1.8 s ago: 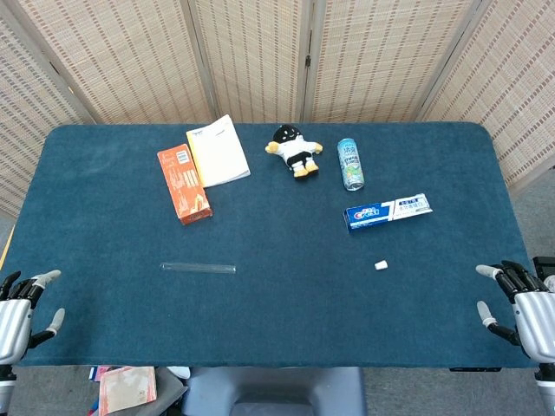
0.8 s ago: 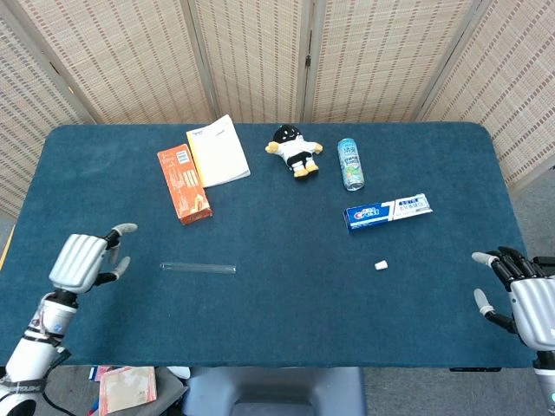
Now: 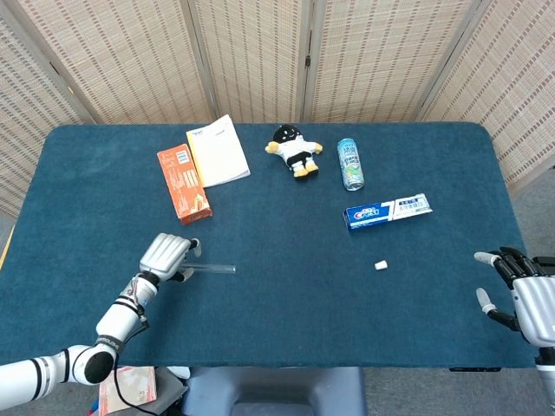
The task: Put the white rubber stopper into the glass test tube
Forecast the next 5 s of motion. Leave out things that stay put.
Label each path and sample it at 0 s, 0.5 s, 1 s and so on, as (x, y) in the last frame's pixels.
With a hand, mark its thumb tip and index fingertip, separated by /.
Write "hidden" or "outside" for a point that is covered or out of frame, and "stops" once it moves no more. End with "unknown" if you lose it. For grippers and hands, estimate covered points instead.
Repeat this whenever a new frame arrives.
glass test tube: (199, 268) (199, 268) (199, 268) (198, 268) (196, 268) (195, 268) (188, 262) (176, 263) (168, 271) (167, 278) (167, 280)
left robot hand: (192, 270)/(199, 254) (202, 272)/(207, 258) (204, 273)/(208, 261) (204, 273)/(207, 263) (203, 272)/(205, 263) (201, 272)/(203, 263) (194, 268)/(196, 257) (183, 270)/(185, 259) (173, 277)/(176, 267) (172, 284)/(174, 274) (172, 286)/(174, 276)
right robot hand: (480, 289)/(475, 255) (482, 291)/(479, 256) (485, 291)/(481, 257) (486, 291)/(483, 257) (486, 291)/(483, 257) (486, 291)/(483, 257) (485, 290)/(482, 256) (466, 286)/(457, 258) (435, 278)/(421, 262) (411, 273)/(397, 263) (401, 272)/(388, 264)

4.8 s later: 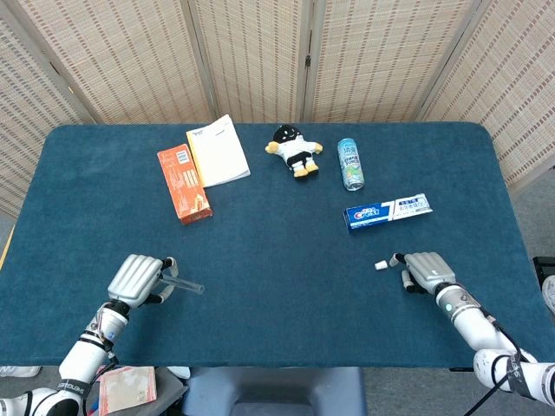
white rubber stopper: (381, 265) (378, 266) (373, 267) (370, 268) (370, 268) (370, 268) (370, 268) (370, 268) (370, 268) (370, 268) (367, 264)
right robot hand: (404, 272)/(391, 264) (397, 271)/(384, 264) (392, 272)/(377, 264) (390, 269)/(378, 250) (387, 269)/(377, 247) (382, 275)/(373, 257) (378, 276)/(370, 261) (375, 275)/(369, 261) (373, 275)/(369, 262) (372, 274)/(369, 263) (370, 270)/(366, 259)

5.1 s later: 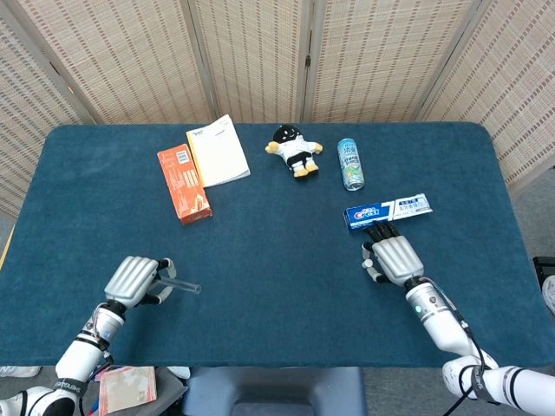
glass test tube: (163, 281) (178, 266) (200, 266) (219, 269) (232, 270) (235, 271) (236, 272) (237, 273) stops
white rubber stopper: (367, 263) (338, 246) (303, 250) (283, 259) (271, 261) (271, 261) (272, 263) (271, 265) stops
left robot hand: (170, 287)/(173, 276) (189, 272)/(191, 261) (214, 271)/(215, 260) (230, 273)/(232, 262) (240, 275)/(242, 263) (244, 276)/(246, 264) (246, 277)/(247, 265) stops
right robot hand: (369, 269)/(366, 258) (342, 252)/(337, 240) (308, 257)/(303, 244) (288, 265)/(282, 252) (277, 267)/(271, 254) (276, 268)/(270, 255) (277, 269)/(270, 256) (276, 271)/(270, 258) (277, 271)/(270, 258) stops

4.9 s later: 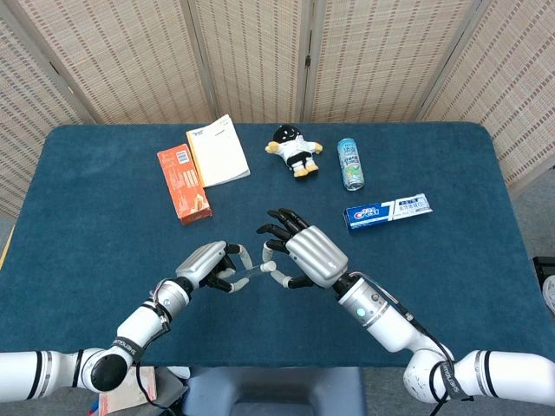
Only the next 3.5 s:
glass test tube: (237, 276) (236, 276) (233, 275) (224, 268) (215, 261) (224, 258) stops
white rubber stopper: (268, 267) (267, 268) (267, 270) (262, 270) (252, 266) (259, 265) stops
left robot hand: (248, 279)/(250, 268) (246, 279)/(248, 268) (243, 279)/(245, 268) (232, 274)/(234, 263) (222, 267)/(224, 257) (230, 265)/(233, 254) (220, 266)/(225, 249) (166, 262)/(170, 235)
right robot hand: (273, 273)/(266, 260) (271, 274)/(264, 261) (270, 278)/(262, 261) (286, 281)/(271, 246) (322, 265)/(308, 223) (351, 259)/(342, 217) (366, 261)/(357, 219) (408, 263)/(400, 230)

